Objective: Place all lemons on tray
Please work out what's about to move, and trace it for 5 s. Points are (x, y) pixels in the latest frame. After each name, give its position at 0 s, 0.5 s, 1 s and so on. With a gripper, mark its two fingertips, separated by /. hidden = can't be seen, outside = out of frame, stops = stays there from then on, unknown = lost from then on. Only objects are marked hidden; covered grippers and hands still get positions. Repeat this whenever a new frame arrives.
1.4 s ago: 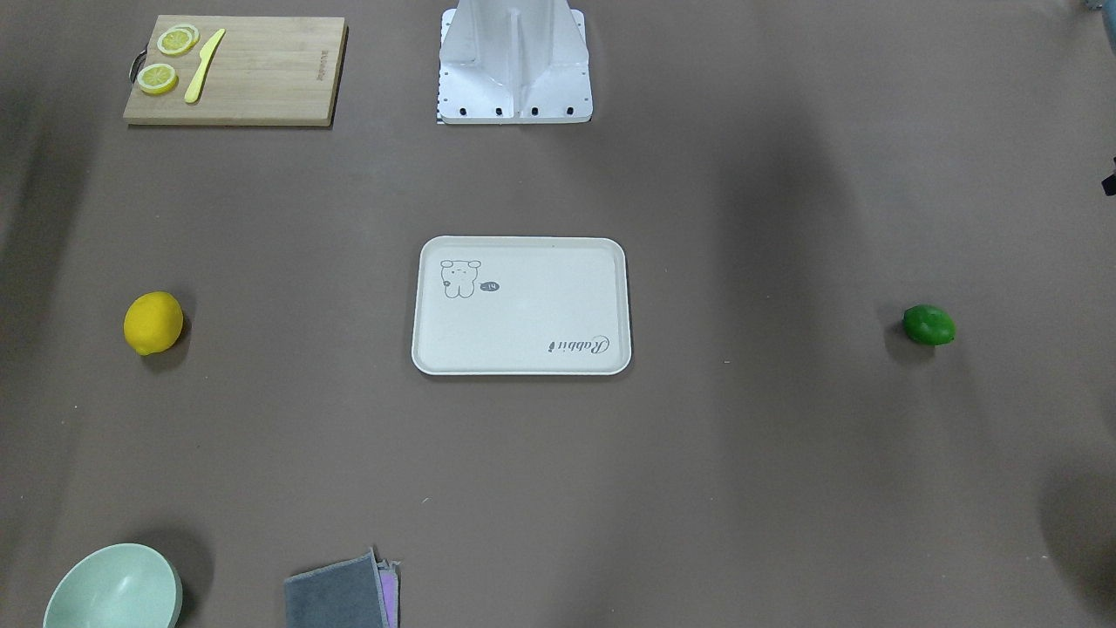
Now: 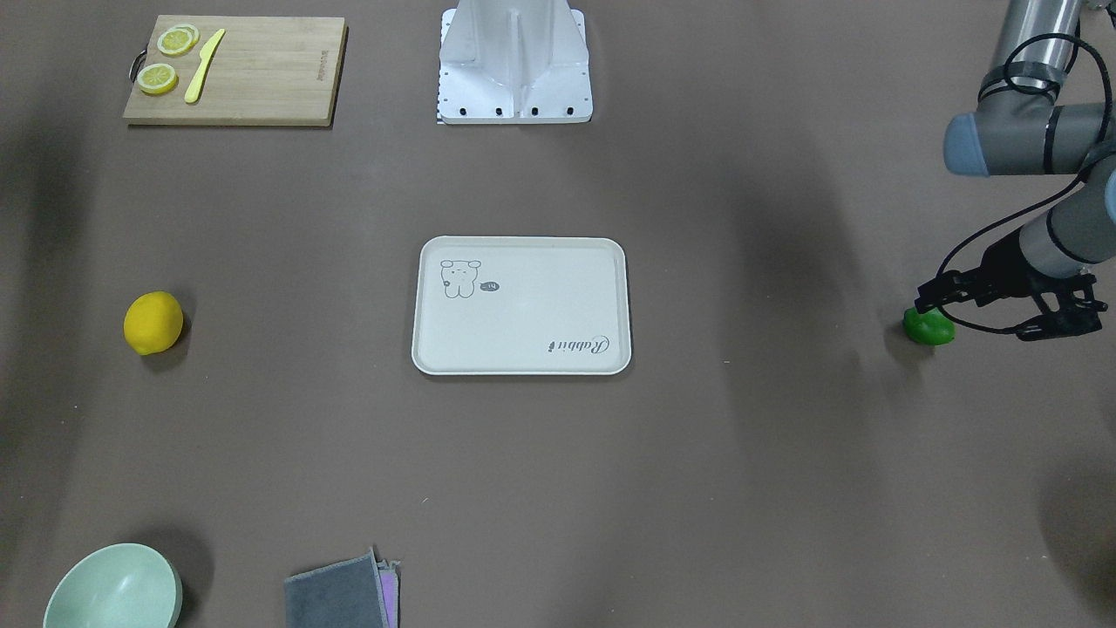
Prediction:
yellow lemon: (153, 323) (153, 323) (153, 323) (153, 323) (153, 323) (153, 323) (152, 324) (189, 326) (253, 329) (318, 332) (371, 327)
green lime: (928, 324) (925, 326) (923, 328) (932, 311) (943, 291) (876, 285) (755, 280) (680, 283) (641, 293) (602, 304) (582, 309)
robot's left gripper: (975, 302)/(919, 308) (948, 323)/(897, 328) (936, 326)/(900, 329) (927, 315)/(896, 316) (956, 287)/(922, 289) (935, 287)/(896, 291) (798, 277)/(759, 283) (650, 274)/(613, 281) (595, 289)/(560, 296) (599, 305)/(565, 311) (633, 281)/(571, 292)
robot's right gripper: outside outside (40, 312)/outside (118, 322)/(48, 336) (165, 323)/(100, 340) (188, 316)/(127, 333) (191, 312)/(138, 327) (184, 319)/(138, 332) (250, 321)/(206, 343) (340, 325)/(294, 343) (411, 321)/(365, 332)

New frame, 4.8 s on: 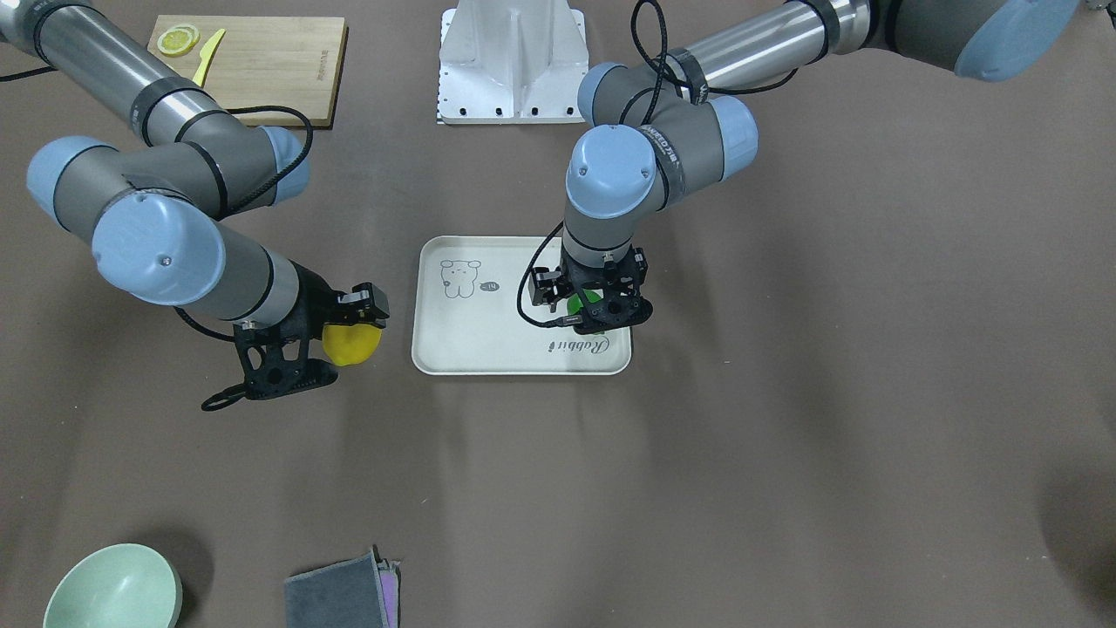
yellow lemon: (351, 333) (391, 321) (432, 308) (454, 302) stops
robot's left gripper: (609, 297)/(558, 306) (701, 262)/(634, 271) (892, 268)/(819, 266) (1052, 272)/(980, 268) outside/(1097, 233) outside outside outside outside stops
robot's right gripper: (380, 325)/(334, 337) (435, 314)/(389, 325) (463, 296)/(421, 308) (475, 293)/(431, 305) (465, 309)/(407, 324) (367, 323)/(308, 343) (252, 268)/(204, 296) (154, 241)/(105, 270) (56, 256)/outside outside outside

